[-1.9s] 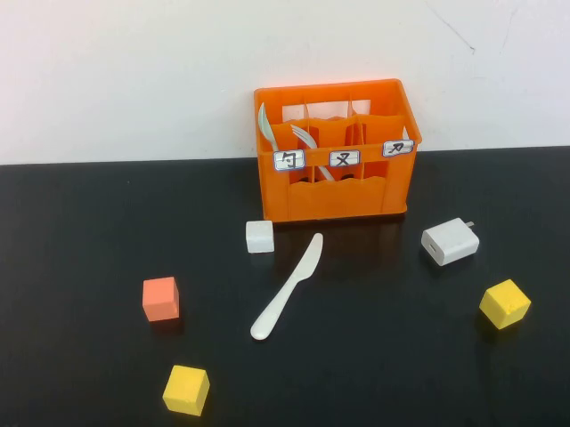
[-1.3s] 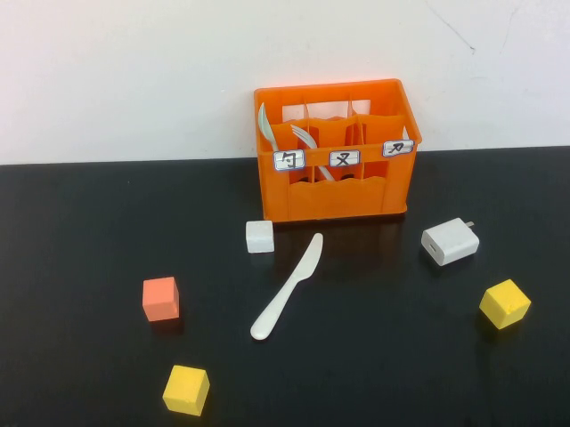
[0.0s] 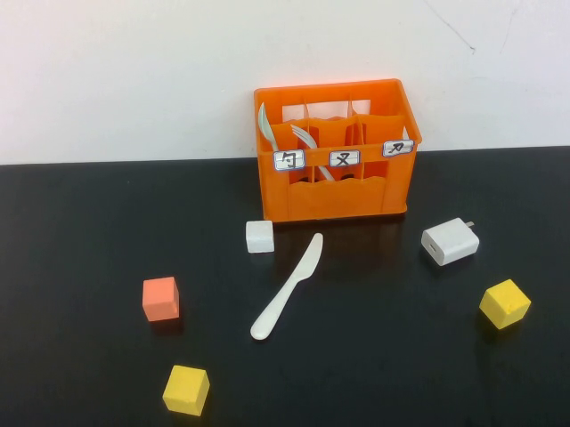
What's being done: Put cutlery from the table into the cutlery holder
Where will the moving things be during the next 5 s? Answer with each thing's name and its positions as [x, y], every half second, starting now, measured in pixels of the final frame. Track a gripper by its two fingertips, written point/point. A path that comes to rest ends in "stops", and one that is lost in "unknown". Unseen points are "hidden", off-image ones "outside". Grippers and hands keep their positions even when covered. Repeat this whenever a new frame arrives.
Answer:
white plastic knife: [289, 286] [289, 286] [289, 286] [289, 286] [289, 286] [289, 286] [289, 286] [289, 286] [289, 286] [287, 289] [285, 296]
robot's left gripper: outside outside outside [112, 287]/[112, 287] [249, 260]/[250, 260] [293, 273]/[306, 277] [273, 293]/[303, 305] [273, 298]/[303, 310] [277, 300]/[307, 312] [281, 304]/[304, 313] [286, 306]/[296, 310]

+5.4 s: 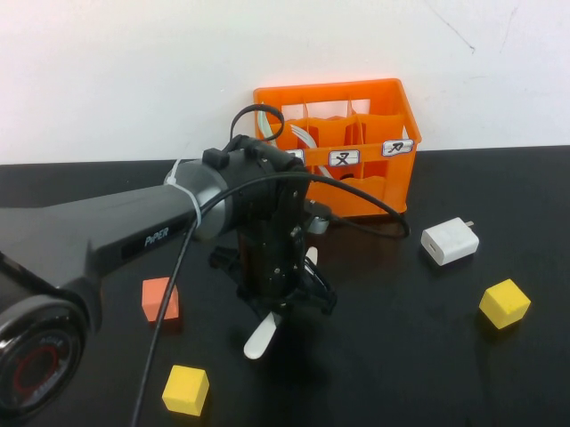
white plastic knife: [282, 302] [327, 207] [372, 112] [375, 96] [378, 79] [381, 72] [385, 106] [388, 139] stops
robot's left gripper: [278, 318]/[288, 322] [323, 271]/[334, 274] [374, 131]/[386, 131] [369, 54]/[381, 53] [387, 52]/[398, 51] [382, 73]/[392, 73] [381, 102]/[396, 102] [403, 46]/[413, 46] outside [194, 8]/[194, 8] [14, 273]/[15, 273]

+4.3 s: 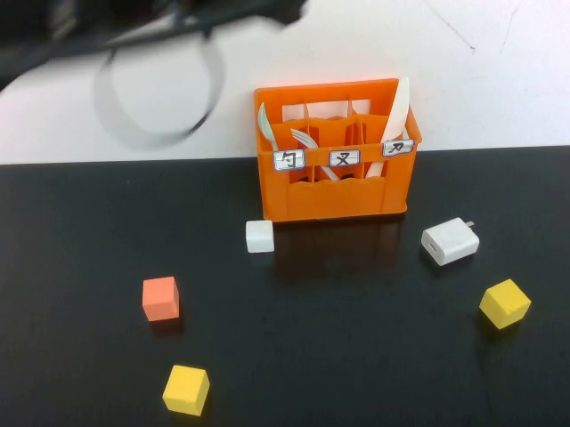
robot's left gripper: outside [70, 145]/[71, 146] outside [47, 423]/[47, 423] outside outside outside outside stops

